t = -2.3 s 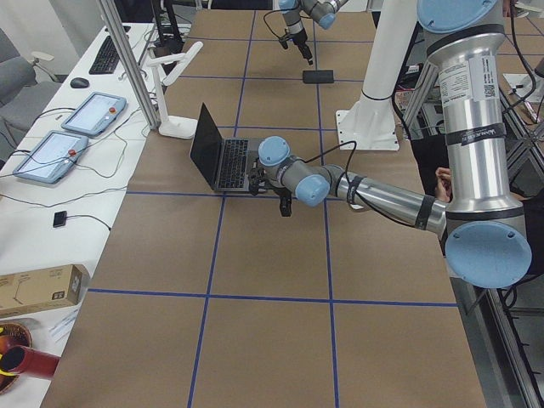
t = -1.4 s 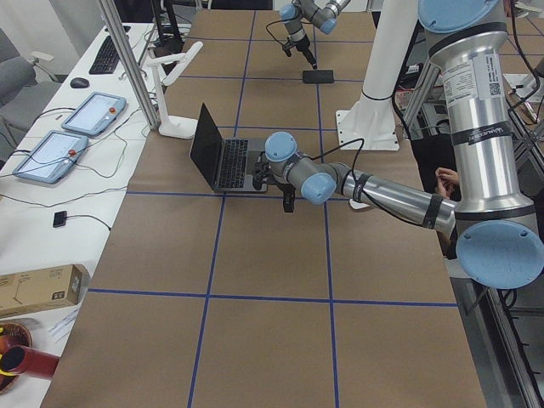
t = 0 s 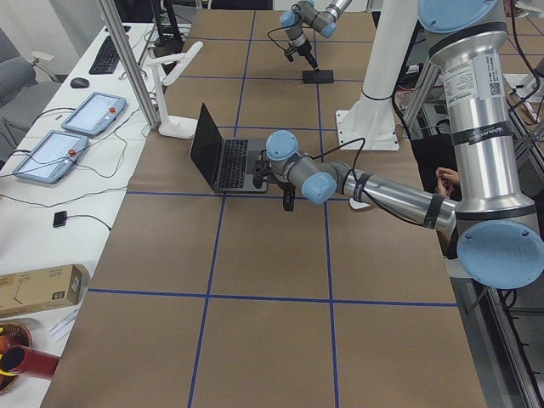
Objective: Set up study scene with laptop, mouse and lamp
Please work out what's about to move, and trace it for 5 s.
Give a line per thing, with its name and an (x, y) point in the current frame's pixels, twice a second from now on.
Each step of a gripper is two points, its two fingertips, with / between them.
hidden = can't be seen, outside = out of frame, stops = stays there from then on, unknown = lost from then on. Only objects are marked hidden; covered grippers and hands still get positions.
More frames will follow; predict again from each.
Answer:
black mouse pad: (318, 76) (318, 76) (318, 76) (318, 76) (319, 76) (319, 76) (319, 76) (315, 76) (308, 72) (298, 68) (282, 64)
robot's left gripper: (290, 207)/(293, 184) (290, 207)/(293, 183) (290, 207)/(293, 183) (290, 207)/(293, 183) (290, 206)/(293, 183) (290, 206)/(293, 183) (292, 208)/(295, 185) (292, 208)/(295, 185) (293, 207)/(296, 183) (297, 205)/(297, 181) (304, 206)/(300, 182)
robot's right gripper: (317, 72)/(313, 66) (318, 73)/(314, 67) (319, 72)/(315, 68) (319, 73)/(316, 68) (319, 73)/(316, 69) (319, 72)/(318, 71) (320, 72)/(319, 71) (317, 70)/(317, 70) (311, 66)/(311, 66) (301, 59)/(300, 59) (284, 54)/(284, 54)

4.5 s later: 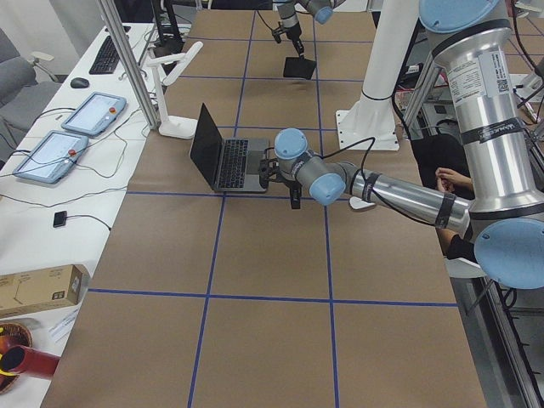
black mouse pad: (299, 68) (283, 65) (267, 61) (255, 57) (253, 52) (254, 54) (256, 71) (258, 89) (260, 104) stops
robot's left gripper: (296, 205)/(296, 181) (303, 206)/(300, 182) (309, 208)/(304, 185) (314, 206)/(310, 184) (327, 199)/(321, 179) (341, 196)/(334, 177) (350, 196)/(343, 177) (353, 198)/(347, 180) (353, 205)/(346, 187) (353, 208)/(346, 191) (358, 206)/(351, 189)
robot's right gripper: (302, 60)/(302, 59) (286, 54)/(286, 54) (268, 54)/(268, 54) (257, 48)/(257, 48) (256, 43)/(256, 43) (256, 41)/(256, 41) (256, 41)/(253, 35) (254, 43)/(247, 34) (257, 43)/(249, 36) stops

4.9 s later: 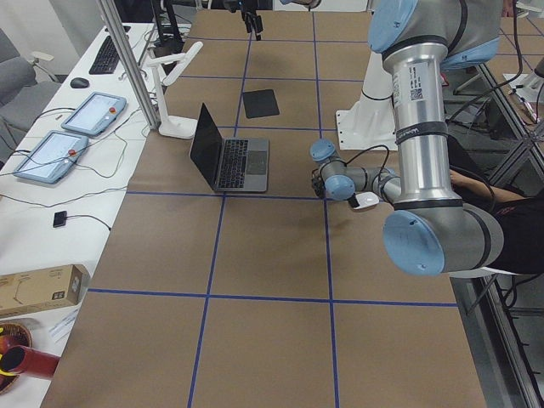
robot's left gripper: (356, 206)/(349, 189) (360, 206)/(353, 189) (363, 206)/(356, 189) (363, 208)/(356, 191) (364, 206)/(358, 190) (365, 206)/(359, 190) (366, 207)/(359, 192) (367, 205)/(361, 192) (367, 203)/(361, 192) (367, 203)/(362, 192) (367, 198)/(362, 187)

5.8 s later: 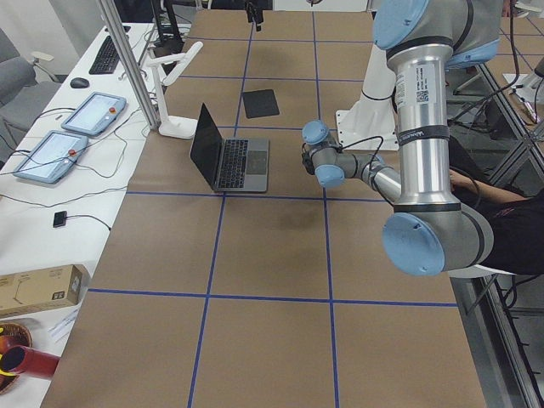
white computer mouse: hidden hidden hidden (274, 114) (263, 99) (263, 96) (262, 96) (259, 98) (258, 103) (258, 107) (258, 107)
robot's left gripper: (347, 176)/(342, 163) (319, 160)/(317, 147) (298, 139)/(297, 126) (276, 122)/(276, 111) (263, 105)/(263, 94) (265, 99)/(264, 90) (261, 102)/(261, 93) (259, 104)/(259, 95) (260, 105)/(259, 96) (261, 106)/(260, 93) (263, 101)/(264, 88)
robot's right gripper: (259, 32)/(251, 24) (257, 28)/(250, 19) (257, 26)/(251, 18) (259, 23)/(254, 14) (260, 20)/(256, 11) (259, 17)/(256, 8) (258, 15)/(256, 6) (258, 14)/(256, 6) (258, 14)/(255, 5) (256, 12)/(254, 4) (254, 8)/outside

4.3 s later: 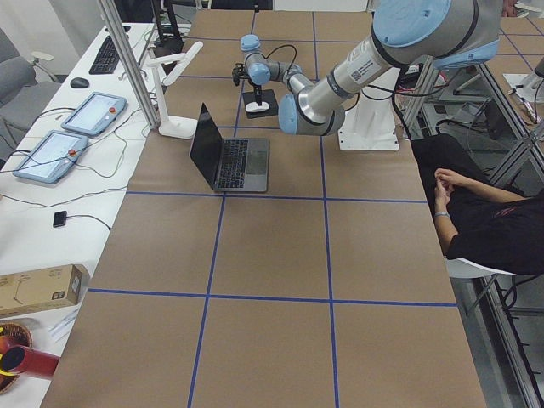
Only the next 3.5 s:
robot's left gripper: (260, 105)/(260, 96) (262, 103)/(262, 90) (265, 106)/(267, 93) (257, 121)/(261, 107) (242, 148)/(249, 133) (228, 204)/(239, 183) (232, 268)/(243, 242) (252, 294)/(262, 266)

